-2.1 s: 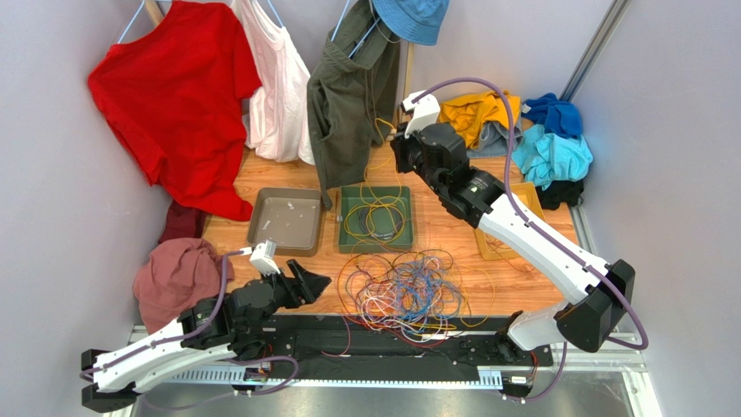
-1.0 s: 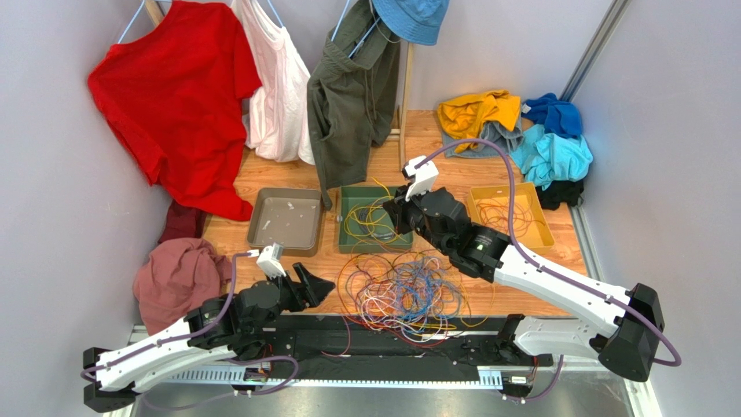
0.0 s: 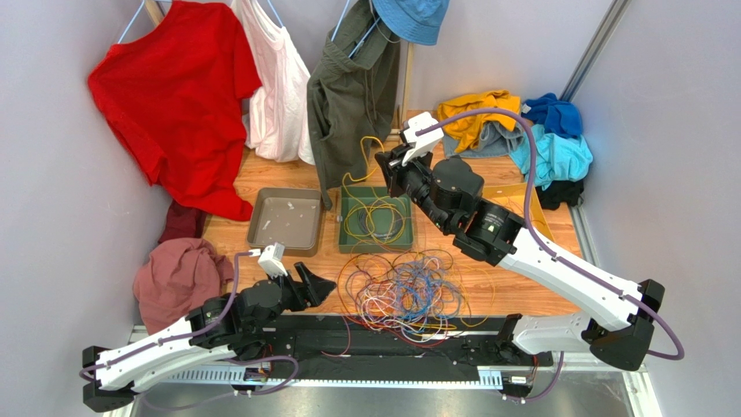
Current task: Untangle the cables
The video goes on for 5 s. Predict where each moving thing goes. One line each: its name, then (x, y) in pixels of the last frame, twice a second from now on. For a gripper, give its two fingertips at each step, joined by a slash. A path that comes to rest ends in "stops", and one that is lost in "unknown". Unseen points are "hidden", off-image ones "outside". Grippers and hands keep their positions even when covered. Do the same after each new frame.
yellow cable: (372, 205) (373, 209) (373, 211) (375, 211) (373, 217) stops
robot's right gripper: (378, 154)/(378, 154) (381, 159)/(381, 159) (383, 168)/(383, 168) (386, 176)/(386, 176) (394, 219)/(394, 219) (397, 218)/(397, 218) (396, 216)/(396, 216) (393, 211)/(408, 207) (415, 233)/(431, 231) (428, 235)/(428, 235) (449, 203)/(449, 203)

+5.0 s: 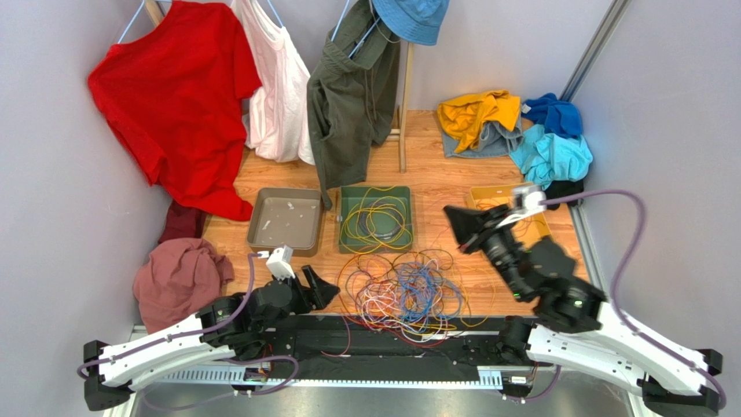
pink cable: (382, 300) (421, 269) (458, 252) (463, 245) (456, 248) (459, 247) (459, 239) (424, 205) (377, 191) (362, 192) (354, 190)
robot's left gripper: (318, 291)/(338, 288) (318, 265)/(340, 265) (331, 259)/(356, 264) (377, 239)/(395, 264) (419, 261)/(428, 296) (432, 263)/(443, 292) (421, 257)/(421, 257) (408, 185)/(408, 185) (361, 131)/(361, 131) (379, 119)/(379, 119) (400, 135)/(400, 135)
robot's right gripper: (444, 208)/(444, 208) (465, 183)/(465, 183) (596, 172)/(596, 172) (532, 181)/(532, 181) (494, 187)/(494, 187) (499, 190)/(499, 190) (525, 196)/(525, 196) (514, 187)/(514, 187) (481, 203)/(481, 203) (420, 234)/(420, 234) (387, 244)/(397, 233)

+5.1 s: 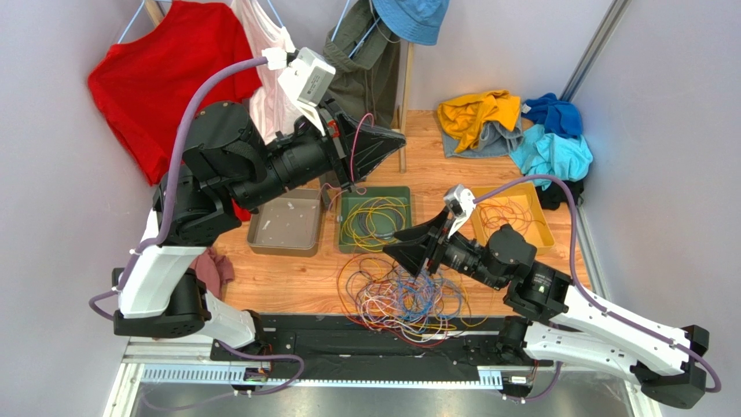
pink cable: (353, 190) (374, 208) (372, 214) (374, 215) (375, 215) (389, 219) (468, 241) (494, 203) (496, 206) (500, 215) (500, 222)
robot's left gripper: (404, 137)/(404, 137) (413, 140)/(413, 140) (419, 145)/(419, 145) (419, 148)/(419, 148) (414, 156)/(414, 156) (311, 203)/(345, 212) (299, 255)/(331, 255) (316, 280)/(344, 282) (329, 277)/(355, 279) (335, 287)/(361, 290) (338, 290)/(364, 293)
robot's right gripper: (383, 247)/(393, 235) (357, 273)/(367, 257) (358, 262)/(371, 248) (359, 261)/(372, 247) (367, 252)/(367, 252) (418, 224)/(418, 224) (476, 179)/(476, 179) (509, 155)/(509, 155) (518, 156)/(518, 156) (535, 170)/(535, 170) (533, 195)/(533, 195)

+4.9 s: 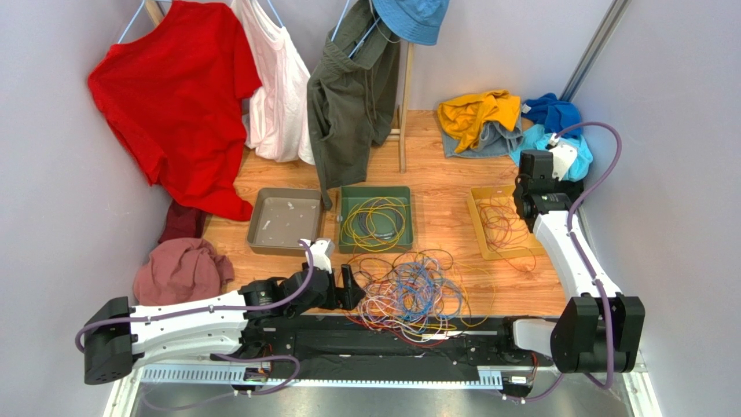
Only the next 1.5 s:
robot's left gripper: (338, 289)/(363, 292) (342, 292)/(366, 294) (339, 290)/(364, 293) (318, 277)/(345, 278)
robot's right gripper: (534, 191)/(534, 191) (517, 200)/(533, 209) (483, 195)/(497, 203) (415, 263)/(427, 262)

